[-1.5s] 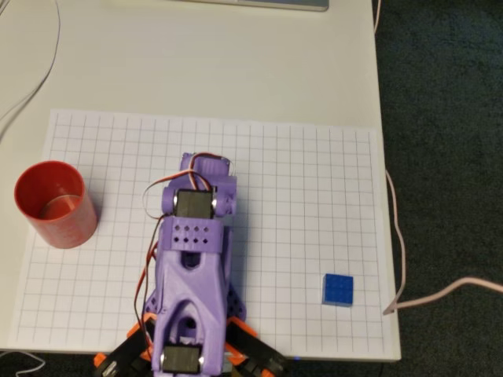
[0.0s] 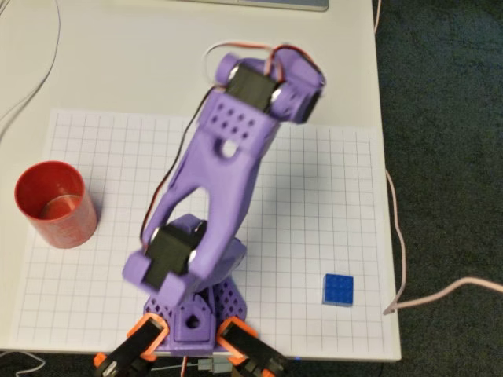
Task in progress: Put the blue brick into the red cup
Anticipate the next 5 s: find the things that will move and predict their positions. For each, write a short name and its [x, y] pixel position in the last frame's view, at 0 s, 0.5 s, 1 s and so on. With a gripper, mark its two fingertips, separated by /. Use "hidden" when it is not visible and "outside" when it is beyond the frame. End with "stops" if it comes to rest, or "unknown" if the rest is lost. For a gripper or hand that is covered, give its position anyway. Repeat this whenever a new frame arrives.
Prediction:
blue brick: [338, 290] [338, 290] [338, 290] [338, 290] [338, 290] [342, 289] [348, 287] hidden hidden hidden hidden
purple robot gripper: [266, 135]/[270, 129] [316, 188]/[322, 185] [324, 247]/[332, 246] [332, 269]/[340, 269] [315, 280]/[368, 273] [317, 284]/[372, 279] [293, 244]/[317, 239] [200, 154]/[202, 133] [101, 171]/[86, 148] [59, 211]/[30, 171] [64, 210]/[14, 116]

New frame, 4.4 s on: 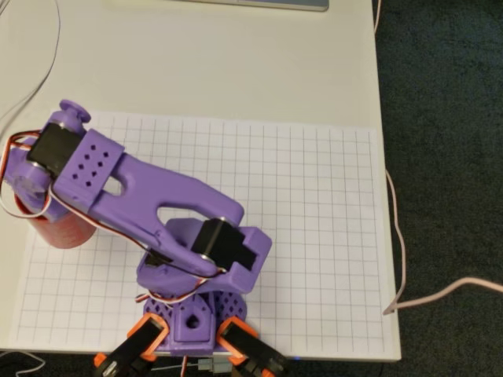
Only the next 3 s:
purple robot gripper: [58, 210]/[37, 190] [63, 211]/[2, 96] [68, 205]/[58, 196] [191, 123]/[190, 113] [225, 104]/[227, 94] [208, 179]/[209, 171] [201, 211]/[202, 203]

